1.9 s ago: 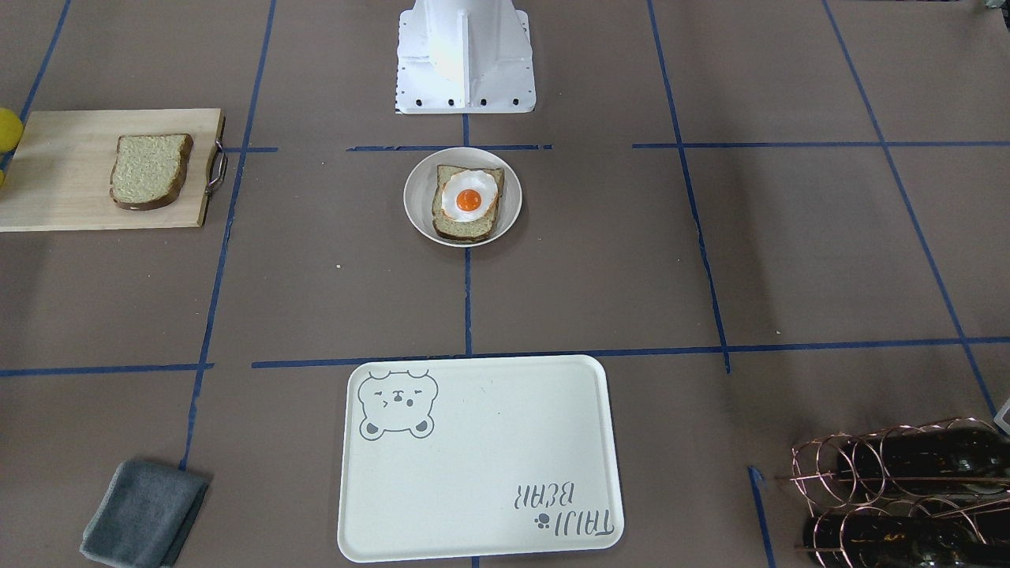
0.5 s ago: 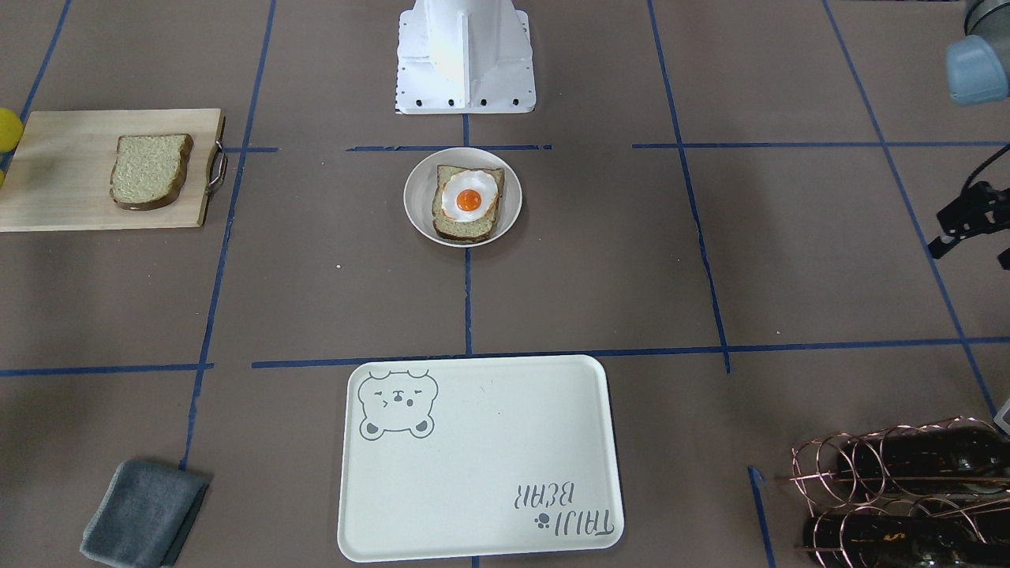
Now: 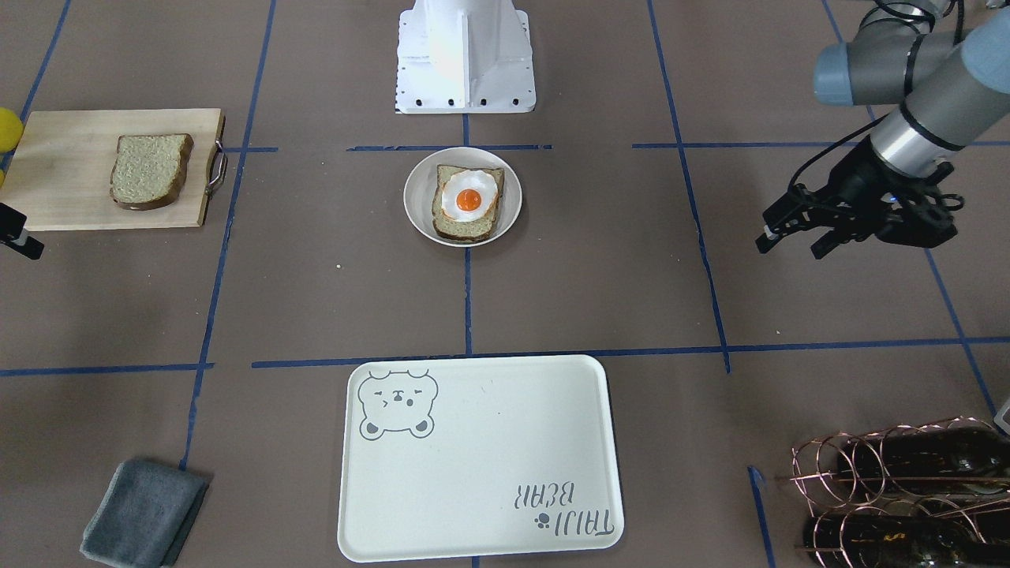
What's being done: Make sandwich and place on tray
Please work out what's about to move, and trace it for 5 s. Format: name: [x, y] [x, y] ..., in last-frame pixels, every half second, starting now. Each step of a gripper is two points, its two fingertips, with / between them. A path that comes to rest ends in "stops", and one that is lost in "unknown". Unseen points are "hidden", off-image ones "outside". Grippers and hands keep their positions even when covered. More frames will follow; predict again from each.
plain bread slice: [151, 170] [151, 170] [151, 170] [151, 170] [151, 170] [151, 170] [148, 167] [150, 166] [156, 167] [209, 175] [273, 184]
robot's left gripper: [816, 255]/[765, 250] [698, 240]/[650, 237] [657, 229]/[609, 226] [647, 224]/[600, 221] stops
robot's right gripper: [29, 255]/outside [95, 227]/[43, 236] [122, 176]/[72, 183] [127, 168]/[78, 174] [136, 171]/[91, 177] [137, 166]/[106, 170] [132, 163]/[106, 166] [123, 166]/[120, 166] [127, 162]/[125, 163] [134, 151]/[132, 152] [218, 169]/[216, 170]

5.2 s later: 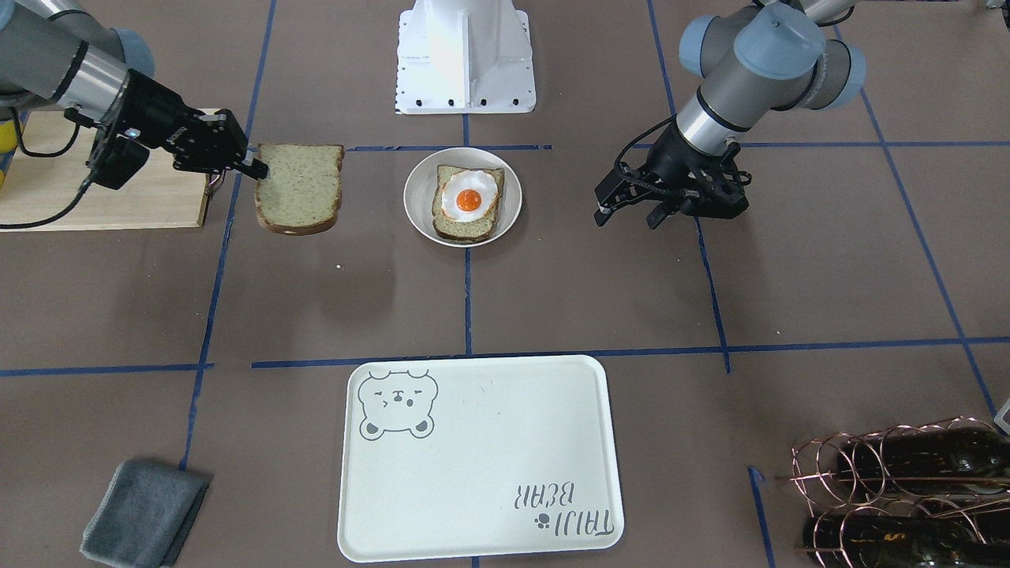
plain bread slice: [298, 188] [360, 188] [422, 188] [467, 188] [468, 190] [469, 192] [469, 192] [469, 192] [467, 192] [463, 189] [459, 187]
robot's left gripper: [647, 226]/[599, 223] [647, 227]/[599, 224] [648, 227]/[600, 224] [649, 228]/[601, 225] [643, 227]/[596, 224] [604, 210]/[557, 208] [562, 193]/[521, 192] [539, 186]/[510, 185] [530, 189]/[508, 189] [518, 190]/[513, 189] [510, 183]/[508, 183]
robot's right gripper: [266, 175]/[264, 176] [391, 172]/[390, 173] [440, 167]/[439, 167] [445, 176]/[441, 178] [451, 186]/[418, 199] [388, 211]/[330, 226] [300, 210]/[232, 223] [187, 219]/[113, 236] [76, 220]/outside outside outside

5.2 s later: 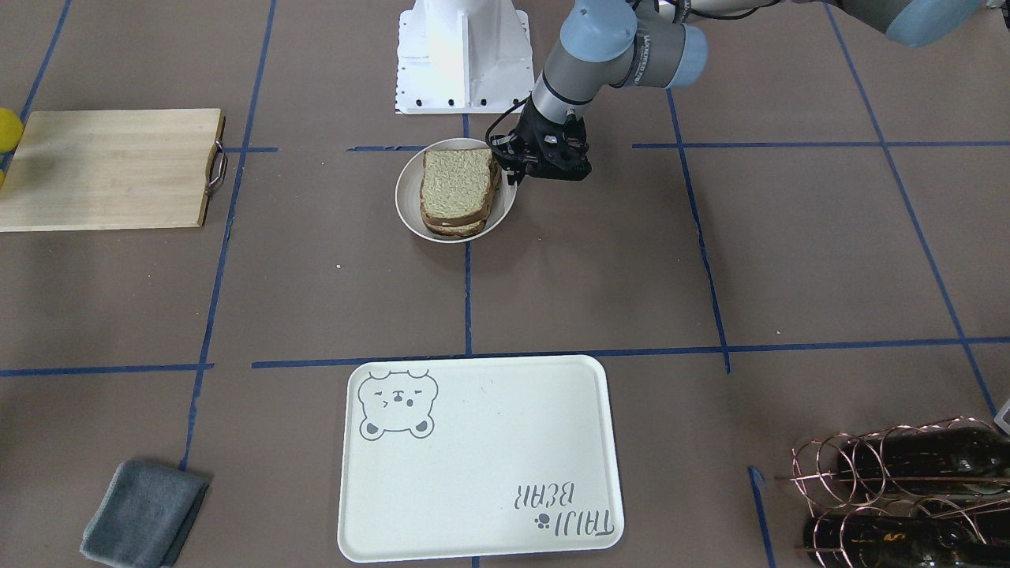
plain bread slice: [458, 186] [462, 202] [467, 251] [472, 317] [478, 377] [483, 404] [488, 431] [491, 447] stops
round white plate: [456, 191] [458, 207] [461, 255] [464, 322] [468, 382] [474, 409] [480, 436] [483, 451] stops
bread slice with fried egg: [458, 197] [463, 215] [468, 262] [471, 327] [474, 385] [480, 410] [485, 435] [488, 450] stops
robot's left gripper: [513, 183]/[511, 183] [521, 194]/[519, 194] [513, 224]/[512, 224] [509, 272]/[507, 273] [520, 356]/[519, 357] [525, 389]/[524, 391] [518, 391]/[517, 392] [523, 368]/[512, 381] [552, 317]/[538, 328] [644, 264]/[602, 276] [760, 271]/[705, 276]

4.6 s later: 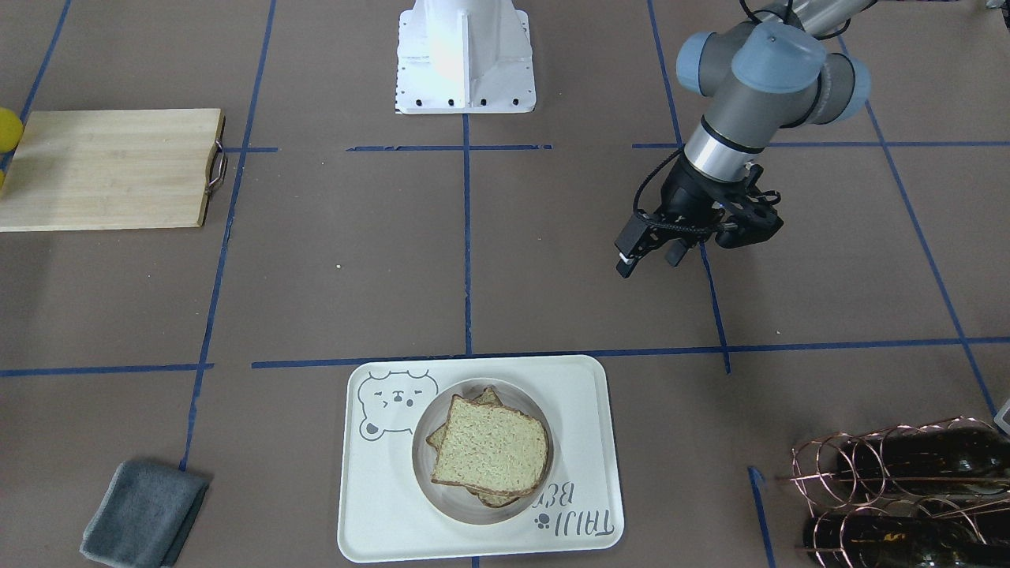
robot's left gripper: [670, 265]/[626, 275] [813, 276]/[753, 278] [997, 263]/[922, 260] outside outside outside outside stops

